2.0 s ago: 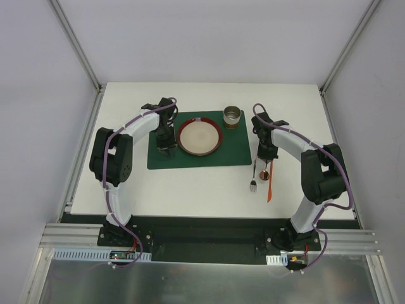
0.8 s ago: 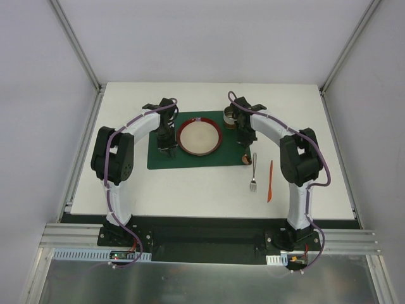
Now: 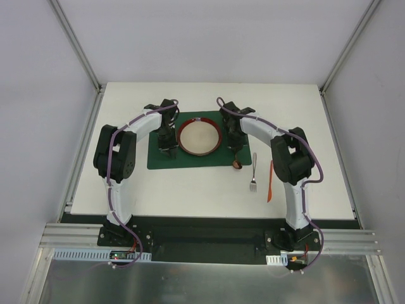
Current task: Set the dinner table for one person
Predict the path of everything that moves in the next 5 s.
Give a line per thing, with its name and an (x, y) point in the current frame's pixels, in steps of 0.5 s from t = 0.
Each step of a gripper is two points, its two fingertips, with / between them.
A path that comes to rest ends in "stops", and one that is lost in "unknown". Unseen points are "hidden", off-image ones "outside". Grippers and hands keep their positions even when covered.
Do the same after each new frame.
robot's left gripper: (172, 157)/(175, 156) (172, 157)/(175, 156) (172, 157)/(175, 156) (181, 152)/(190, 152) (199, 149)/(207, 150) (197, 151)/(205, 152) (197, 151)/(204, 153) (196, 151)/(203, 152) stops
robot's right gripper: (235, 152)/(235, 152) (238, 156)/(238, 156) (239, 160)/(244, 159) (244, 154)/(250, 153) (247, 166)/(252, 166) (239, 174)/(244, 174) (237, 177)/(242, 177) (238, 177)/(244, 177) (241, 176)/(246, 176) (245, 172)/(250, 171) (249, 171)/(254, 171)

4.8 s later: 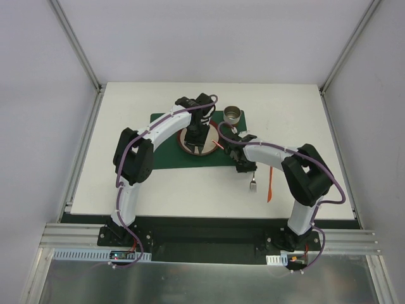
copper spoon: (230, 154) (229, 163) (231, 171) (235, 175) stops
robot's right gripper: (247, 171)/(252, 170) (253, 171)/(258, 171) (254, 165)/(259, 164) (252, 158)/(257, 157) (251, 158)/(256, 157) (237, 166)/(240, 166) (231, 169)/(235, 170) (232, 171)/(235, 172) (233, 171)/(237, 173) (234, 172)/(238, 173) (234, 175)/(238, 177)

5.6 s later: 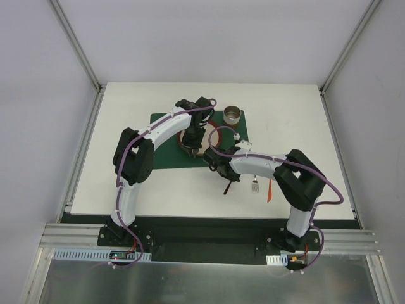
copper spoon: (235, 175) (237, 164) (237, 154) (239, 144) (234, 142) (229, 144) (229, 146) (229, 146) (229, 143) (229, 140) (227, 140)
robot's left gripper: (191, 155)/(195, 156) (191, 155)/(194, 156) (190, 155)/(193, 156) (191, 150)/(194, 151) (186, 145)/(189, 146) (183, 142)/(186, 142) (182, 141)/(185, 141) stops
robot's right gripper: (235, 175)/(235, 175) (237, 163)/(237, 163) (236, 153)/(237, 153) (240, 145)/(240, 145) (234, 144)/(234, 144) (229, 148)/(229, 148) (230, 150)/(230, 150) (228, 149)/(228, 149) (231, 141)/(231, 141) (230, 141)/(230, 141) (227, 143)/(227, 143)

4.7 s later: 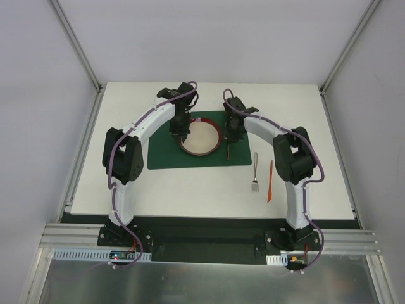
robot's left gripper: (181, 141)/(183, 141) (181, 141)/(183, 141) (181, 141)/(183, 141) (181, 141)/(183, 141) (179, 148)/(181, 148) stops
robot's right gripper: (229, 142)/(229, 142) (227, 143)/(227, 143) (226, 144)/(227, 144) (230, 145)/(233, 145) (249, 132)/(253, 133) (260, 160)/(264, 160) (262, 166)/(265, 167) (268, 169)/(272, 171) (272, 172)/(275, 173) stops

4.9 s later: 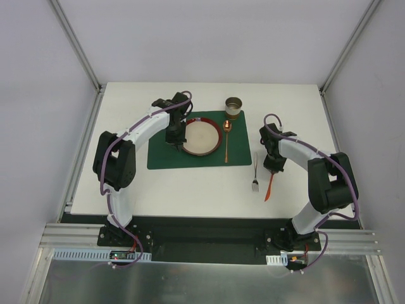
orange knife: (271, 182) (271, 182) (271, 182) (271, 182) (269, 181) (269, 181) (271, 175) (269, 164) (258, 156) (251, 147) (240, 143)
robot's right gripper: (274, 172)/(274, 172) (275, 158)/(275, 158) (274, 165)/(279, 166) (271, 168)/(276, 170) (271, 169)/(275, 170) (274, 169)/(274, 169) (278, 163)/(278, 163) (274, 151)/(274, 151) (260, 145)/(261, 145) (252, 133)/(252, 133) (239, 131)/(239, 131)

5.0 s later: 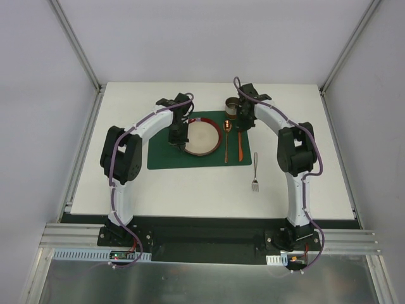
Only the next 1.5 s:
robot's right gripper: (240, 131)/(240, 131) (237, 132)/(243, 132) (244, 130)/(251, 129) (248, 142)/(254, 138)

